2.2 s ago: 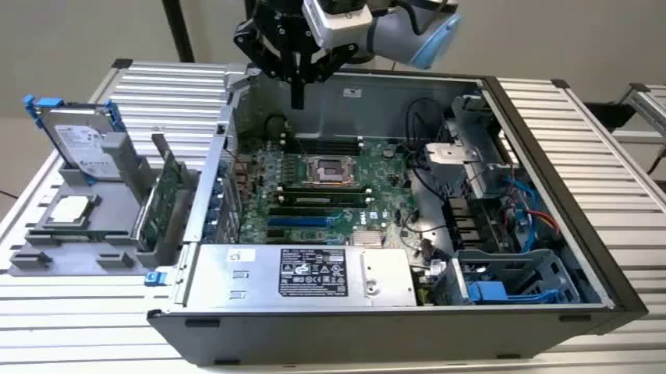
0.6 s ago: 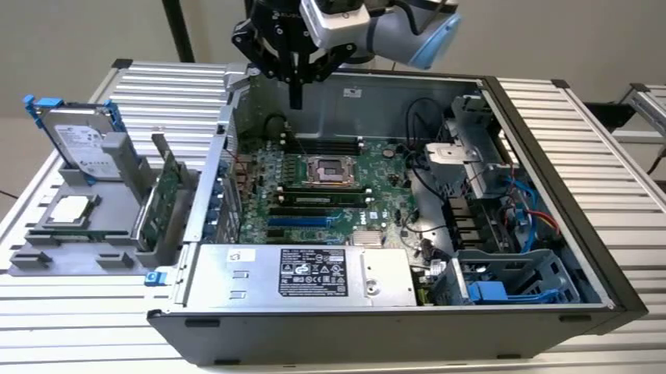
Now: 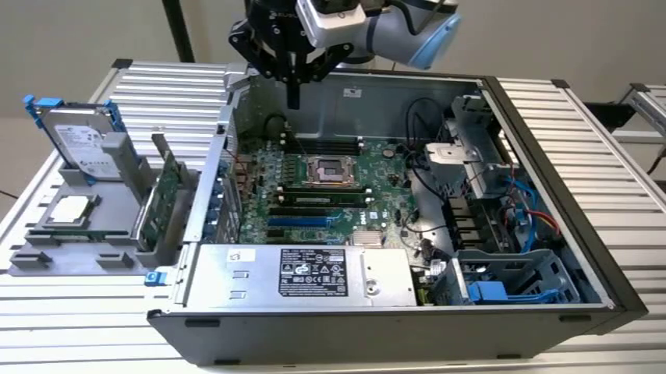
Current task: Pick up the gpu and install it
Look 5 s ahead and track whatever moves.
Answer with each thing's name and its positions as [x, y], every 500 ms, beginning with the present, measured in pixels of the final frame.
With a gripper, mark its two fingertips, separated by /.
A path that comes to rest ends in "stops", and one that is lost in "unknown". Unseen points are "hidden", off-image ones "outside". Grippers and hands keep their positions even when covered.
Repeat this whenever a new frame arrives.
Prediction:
gripper: [293, 104]/[293, 104] [291, 104]/[291, 104] [290, 104]/[290, 104] [288, 104]/[288, 104] [286, 104]/[286, 104] [284, 104]/[284, 104] [277, 104]/[277, 104] [271, 104]/[271, 104] [266, 104]/[266, 104] [261, 104]/[261, 104] [259, 105]/[259, 105]

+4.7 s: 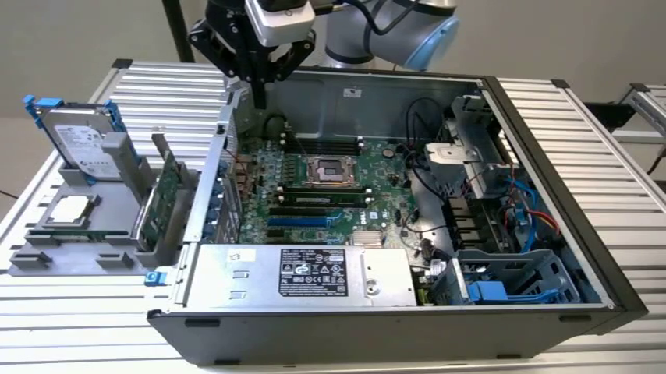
gripper: [260, 104]/[260, 104] [258, 105]/[258, 105] [256, 106]/[256, 106] [255, 107]/[255, 107] [254, 108]/[254, 108] [252, 109]/[252, 109] [251, 111]/[251, 111] stops

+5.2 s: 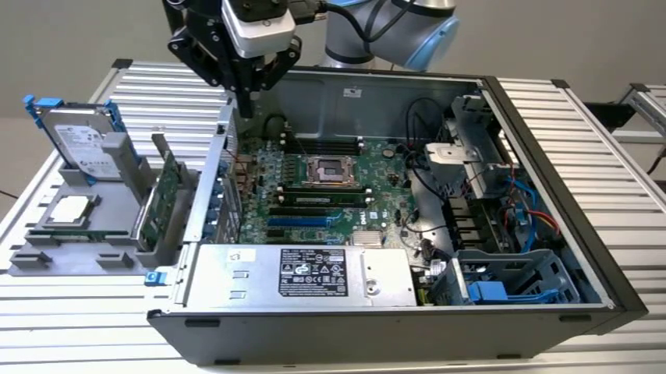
gripper: [247, 113]/[247, 113] [245, 113]/[245, 113] [239, 113]/[239, 113] [231, 114]/[231, 114] [225, 114]/[225, 114] [218, 114]/[218, 114] [212, 115]/[212, 115] [205, 115]/[205, 115] [199, 115]/[199, 115] [192, 116]/[192, 116] [186, 116]/[186, 116]

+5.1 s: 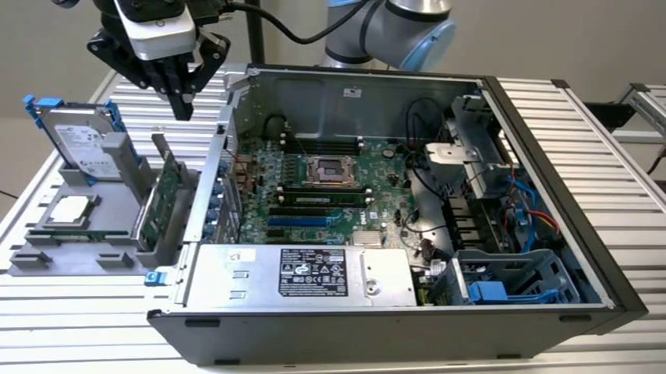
gripper: [185, 116]/[185, 116] [178, 116]/[178, 116] [172, 117]/[172, 117] [165, 117]/[165, 117] [159, 117]/[159, 117] [153, 118]/[153, 118] [147, 118]/[147, 118] [141, 118]/[141, 118] [134, 118]/[134, 118] [129, 118]/[129, 118] [124, 118]/[124, 118]

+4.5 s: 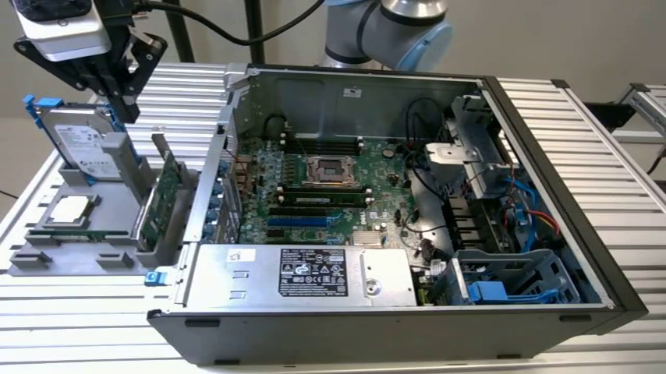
gripper: [129, 118]/[129, 118] [124, 118]/[124, 118] [119, 118]/[119, 118] [115, 118]/[115, 118] [110, 118]/[110, 118] [105, 118]/[105, 118] [104, 118]/[104, 118] [104, 118]/[104, 118] [104, 118]/[104, 118] [104, 118]/[104, 118] [140, 110]/[58, 106]

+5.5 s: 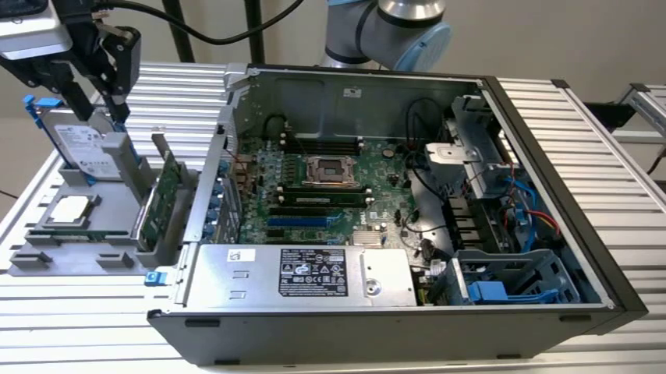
gripper: [140, 110]/[57, 106] [140, 110]/[57, 106] [140, 112]/[58, 108] [141, 114]/[60, 110] [141, 114]/[60, 110] [142, 116]/[61, 112] [143, 118]/[62, 115] [144, 122]/[65, 118] [146, 126]/[67, 123] [147, 131]/[69, 127] [149, 135]/[71, 131]

